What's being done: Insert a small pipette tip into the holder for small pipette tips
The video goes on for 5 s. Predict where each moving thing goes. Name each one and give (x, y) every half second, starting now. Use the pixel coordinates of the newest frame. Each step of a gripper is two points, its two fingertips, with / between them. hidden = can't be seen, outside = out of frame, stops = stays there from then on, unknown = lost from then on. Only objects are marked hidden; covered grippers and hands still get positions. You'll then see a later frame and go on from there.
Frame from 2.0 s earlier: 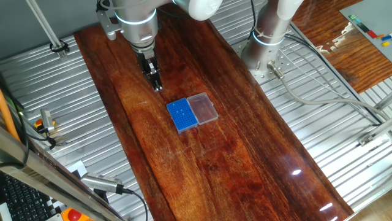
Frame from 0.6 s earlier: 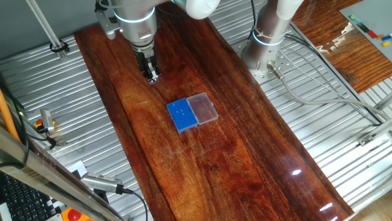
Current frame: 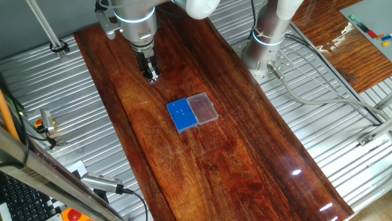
gripper: (152, 81)/(152, 81) (152, 81)/(152, 81) (152, 81)/(152, 81) (154, 81)/(154, 81) (156, 80)/(156, 80) (150, 80)/(150, 80) (138, 79)/(138, 79) (141, 77)/(141, 77) (141, 76)/(141, 76) (136, 82)/(136, 82) (137, 88)/(135, 82)

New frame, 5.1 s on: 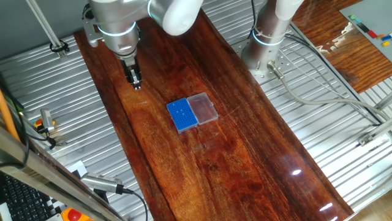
gripper: (137, 88)/(135, 82) (138, 88)/(136, 84) (144, 97)/(141, 89) (145, 97)/(142, 90) (144, 97)/(142, 93) (142, 99)/(141, 95) (142, 101)/(141, 97) stops

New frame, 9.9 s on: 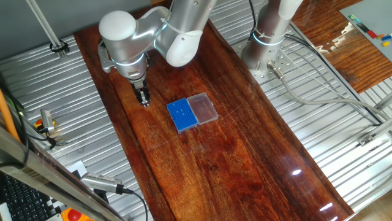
small clear pipette tip: (143, 103) (143, 103) (144, 103) (146, 101) (149, 98) (154, 95) (162, 95) (173, 95) (176, 95) stops
gripper: (146, 103)/(146, 101) (146, 104)/(145, 100) (146, 104)/(145, 101) (146, 102)/(146, 101) (150, 97)/(149, 96) (152, 95)/(151, 95) (154, 94)/(153, 94) (172, 94)/(172, 93) stops

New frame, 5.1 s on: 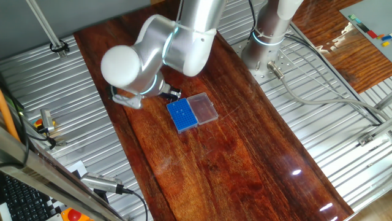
small clear pipette tip: (178, 98) (179, 99) (180, 100) (181, 101) (181, 101) (183, 100) (183, 100) (184, 100) (187, 99) (189, 99) (192, 99)
gripper: (173, 95)/(172, 95) (173, 96)/(172, 96) (172, 97)/(172, 96) (172, 97)/(171, 97) (172, 96)/(172, 96) (173, 93)/(172, 93) (174, 92)/(173, 92) (176, 91)/(175, 91) (176, 91)/(175, 91) (179, 90)/(179, 90) (180, 91)/(180, 91)

